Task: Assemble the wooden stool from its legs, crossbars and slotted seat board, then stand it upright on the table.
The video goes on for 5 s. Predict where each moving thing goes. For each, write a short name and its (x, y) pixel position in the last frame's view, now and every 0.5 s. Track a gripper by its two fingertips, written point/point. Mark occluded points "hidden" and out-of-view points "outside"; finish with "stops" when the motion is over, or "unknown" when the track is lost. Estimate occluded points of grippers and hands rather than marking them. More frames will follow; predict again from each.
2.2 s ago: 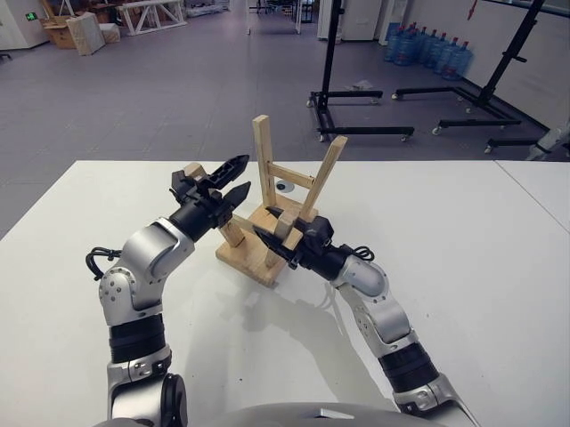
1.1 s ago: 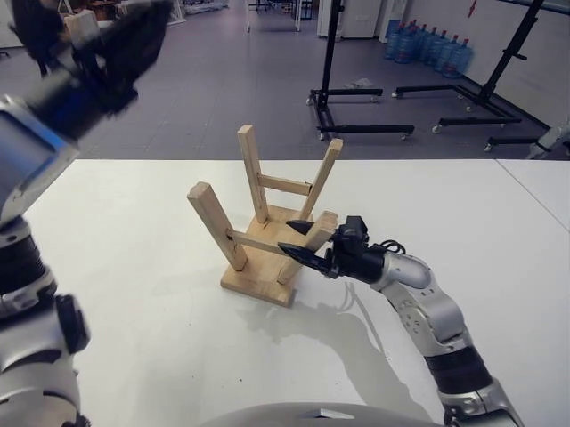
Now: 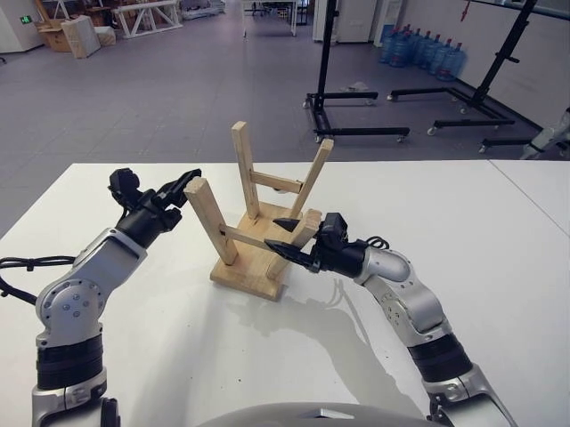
wooden stool: (256, 225) (262, 226) (271, 221) (269, 221) (273, 231) (278, 241) (281, 246) (287, 240) (290, 235) stops
left gripper: (200, 170)/(195, 173) (215, 201)/(209, 204) (134, 205)/(115, 197) (228, 232)/(209, 213) (236, 219)/(216, 203) (244, 205)/(223, 193) (242, 197)/(222, 186) (257, 180)/(239, 171) (251, 155)/(234, 143) (217, 225)/(205, 200) (215, 267)/(202, 231)
right gripper: (264, 240)/(273, 221) (263, 259)/(276, 230) (335, 245)/(338, 215) (342, 196)/(362, 173) (302, 216)/(320, 186) (262, 237)/(277, 199) (268, 251)/(284, 215) (385, 18)/(405, 0) (381, 113)/(403, 99) (393, 208)/(405, 184) (384, 260)/(391, 227)

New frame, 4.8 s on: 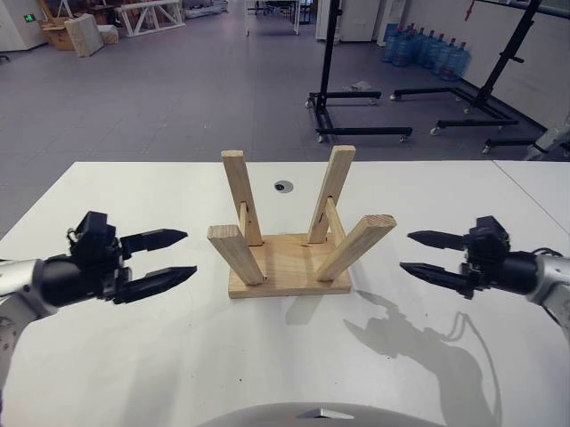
wooden stool: (290, 235) (290, 235) (290, 235) (289, 235) (292, 247) (294, 254) (293, 253) (292, 250) stops
left gripper: (197, 268)/(188, 234) (241, 265)/(224, 228) (248, 257)/(235, 225) (248, 243)/(233, 229) (247, 184)/(238, 192) (250, 172)/(242, 185) (221, 150)/(216, 170) (201, 213)/(193, 215) (208, 299)/(199, 276) (232, 291)/(224, 270) (240, 289)/(232, 268)
right gripper: (400, 264)/(407, 235) (359, 253)/(368, 215) (346, 250)/(349, 219) (346, 242)/(356, 225) (333, 184)/(344, 189) (325, 175)/(333, 187) (349, 141)/(350, 162) (368, 202)/(369, 201) (374, 302)/(376, 271) (343, 289)/(351, 262) (339, 292)/(349, 265)

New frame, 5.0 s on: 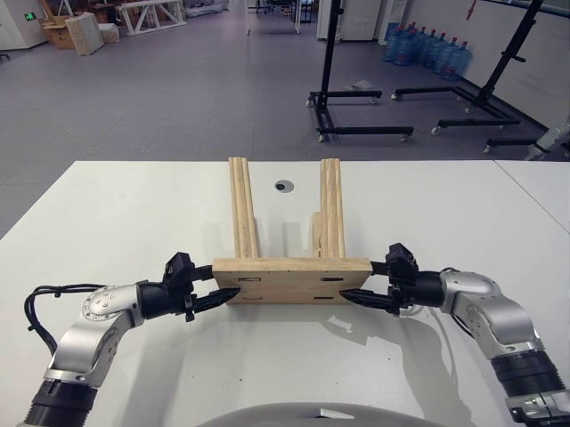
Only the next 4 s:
wooden stool: (290, 246) (295, 248) (293, 239) (294, 191) (286, 167) (283, 168) (279, 168) (272, 167) (273, 167)
left gripper: (240, 289)/(232, 268) (249, 296)/(239, 275) (246, 276)/(235, 262) (241, 180)/(231, 182) (231, 138)/(227, 151) (223, 133)/(222, 148) (204, 131)/(203, 148) (162, 167)/(155, 179) (147, 226)/(127, 230)
right gripper: (339, 292)/(349, 265) (338, 294)/(352, 270) (342, 276)/(354, 260) (345, 187)/(355, 189) (333, 141)/(340, 153) (330, 135)/(335, 151) (348, 133)/(349, 156) (368, 162)/(381, 181) (368, 211)/(403, 213)

